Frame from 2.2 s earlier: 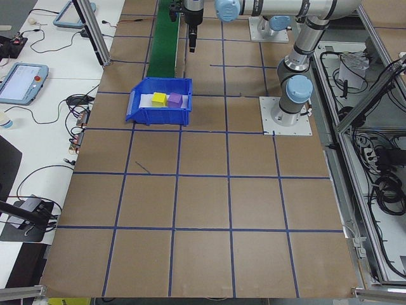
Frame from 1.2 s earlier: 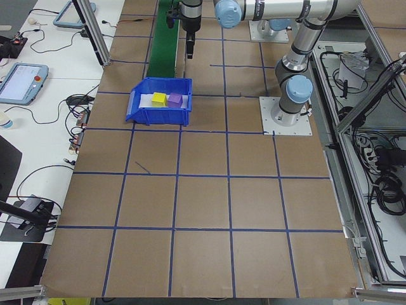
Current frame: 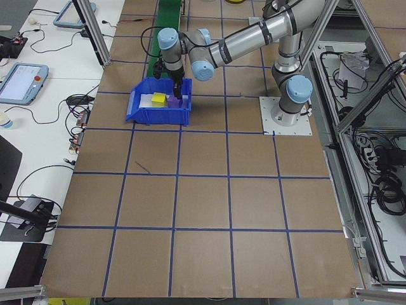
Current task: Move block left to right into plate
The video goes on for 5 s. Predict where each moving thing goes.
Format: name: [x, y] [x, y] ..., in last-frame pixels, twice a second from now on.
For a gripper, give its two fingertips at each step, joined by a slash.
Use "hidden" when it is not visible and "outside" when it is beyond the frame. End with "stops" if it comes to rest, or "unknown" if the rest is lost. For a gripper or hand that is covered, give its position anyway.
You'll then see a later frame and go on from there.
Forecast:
purple block: [175, 100] [175, 100] [175, 100] [176, 96] [179, 79] [183, 61] [183, 49] [171, 57] [159, 65] stops
robot gripper: [178, 99]/[178, 93] [175, 104]/[175, 97] [173, 106]/[173, 99] [173, 102]/[173, 95] [177, 84]/[178, 77] [182, 66]/[182, 59] [183, 52]/[183, 45] [170, 60]/[171, 53] [157, 68]/[158, 61] [154, 72]/[155, 64] [151, 82]/[151, 75]

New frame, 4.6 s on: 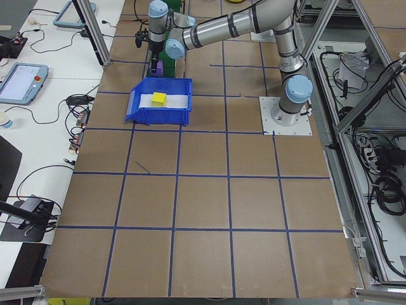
purple block: [157, 68] [157, 64] [158, 60] hidden hidden hidden hidden [161, 40] hidden hidden hidden
yellow block: [159, 100] [159, 100] [159, 100] [159, 100] [159, 100] [159, 95] [161, 78] [163, 61] [162, 56] [158, 61] [160, 66]
robot gripper: [154, 72]/[154, 64] [150, 84]/[151, 76] [147, 94]/[148, 87] [150, 99]/[150, 92] [153, 102]/[154, 95] [157, 99]/[158, 92] [160, 81]/[161, 74] [163, 62]/[163, 55] [161, 57]/[162, 50] [157, 63]/[158, 56] [157, 67]/[158, 59]

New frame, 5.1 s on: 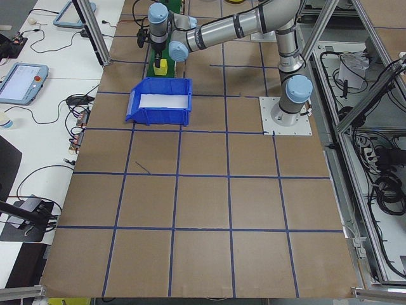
purple block: hidden hidden [163, 25] [164, 21] [164, 18] [165, 15] [165, 12] [166, 8] [167, 5] [167, 3] hidden
yellow block: [160, 67] [161, 63] [161, 59] [162, 55] [162, 51] [163, 47] [163, 43] [164, 39] [164, 36] [165, 33] [165, 29]
robot gripper: [157, 67]/[158, 60] [173, 62]/[173, 55] [188, 58]/[188, 51] [191, 57]/[191, 50] [194, 56]/[194, 49] stops

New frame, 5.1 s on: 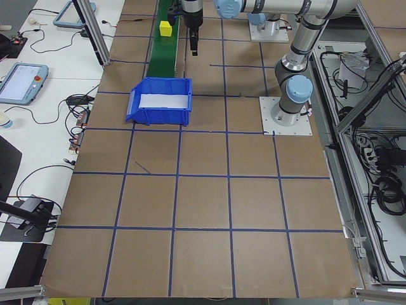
yellow block: [166, 29] [166, 25] [167, 22] [167, 19] [167, 16] [168, 13] [168, 10] [169, 6] hidden hidden hidden

